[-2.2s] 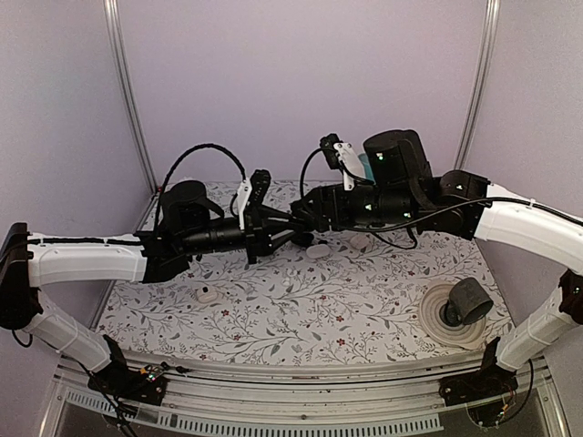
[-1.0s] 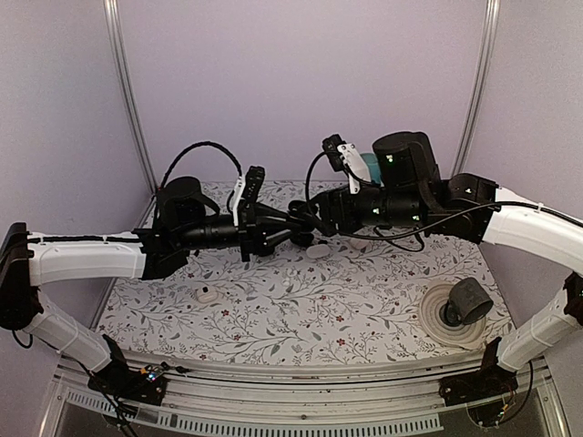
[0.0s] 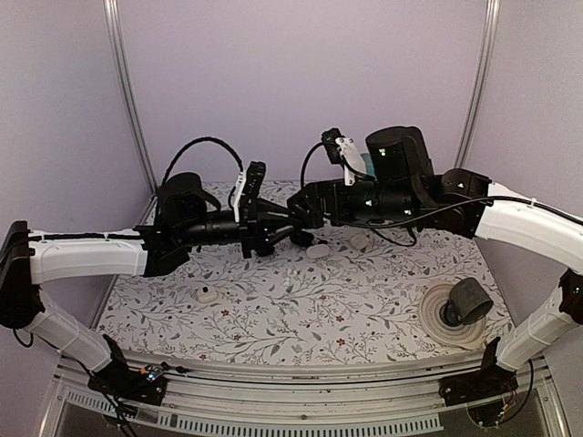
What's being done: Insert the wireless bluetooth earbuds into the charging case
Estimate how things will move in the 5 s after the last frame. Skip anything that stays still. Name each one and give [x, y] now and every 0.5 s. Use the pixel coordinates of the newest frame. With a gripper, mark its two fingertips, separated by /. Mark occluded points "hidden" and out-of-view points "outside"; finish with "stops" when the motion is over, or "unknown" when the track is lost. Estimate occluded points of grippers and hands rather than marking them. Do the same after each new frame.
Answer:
black earbud charging case: [305, 213] [305, 213] [305, 213] [307, 216] [312, 223] [312, 223] [313, 225] [312, 222] [309, 218] [308, 218] [337, 210]
robot's left gripper: [300, 218]/[302, 225] [300, 218]/[301, 225] [300, 219]/[302, 226] [301, 222]/[302, 229] [305, 227]/[305, 233] [305, 227]/[305, 233] [308, 226]/[308, 232] [307, 224]/[306, 229] [305, 220]/[304, 224] [303, 209]/[300, 228] [283, 196]/[294, 213]
robot's right gripper: [290, 202]/[325, 195] [294, 203]/[329, 198] [298, 207]/[332, 200] [315, 198]/[331, 199] [312, 210]/[312, 207] [319, 197]/[328, 194] [314, 214]/[318, 209] [318, 209]/[326, 204] [313, 218]/[316, 215] [314, 217]/[316, 215] [343, 206]/[348, 207]

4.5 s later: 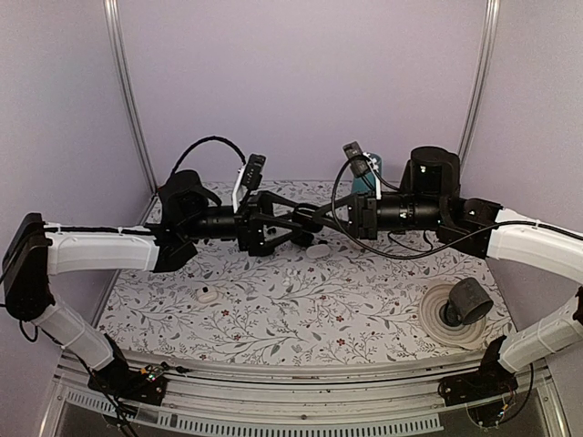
black earbud charging case: [308, 218] [338, 209] [380, 232] [396, 251] [398, 260] stops
robot's left gripper: [303, 209]/[300, 228] [283, 196]/[294, 213] [248, 191]/[270, 197] [237, 194]/[260, 200] [236, 196]/[258, 202] [236, 197]/[258, 204] [237, 197]/[259, 204] stops
robot's right gripper: [314, 217]/[316, 215] [343, 206]/[348, 207] [386, 229]/[391, 231] [400, 250]/[404, 253] [399, 256]/[404, 259] [398, 256]/[415, 265] [388, 240]/[410, 247] [361, 228]/[383, 231] [347, 241]/[367, 240] [347, 246]/[363, 243] [347, 246]/[362, 243]

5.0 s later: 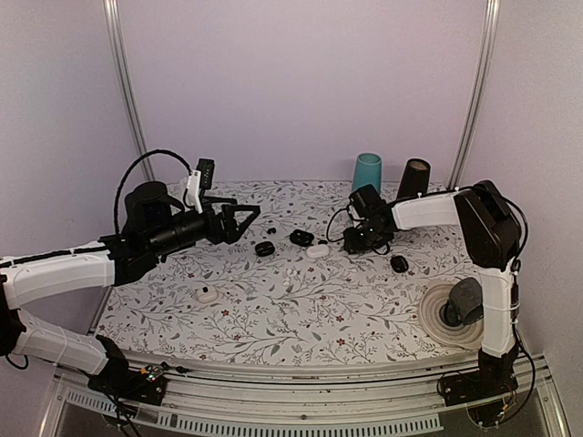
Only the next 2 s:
robot's left gripper: [237, 202]/[258, 209] [243, 202]/[263, 213] [250, 207]/[269, 220] stops
robot's right gripper: [347, 247]/[363, 244] [349, 245]/[365, 243] [339, 275]/[353, 271] [328, 289]/[354, 282] [335, 248]/[366, 244]

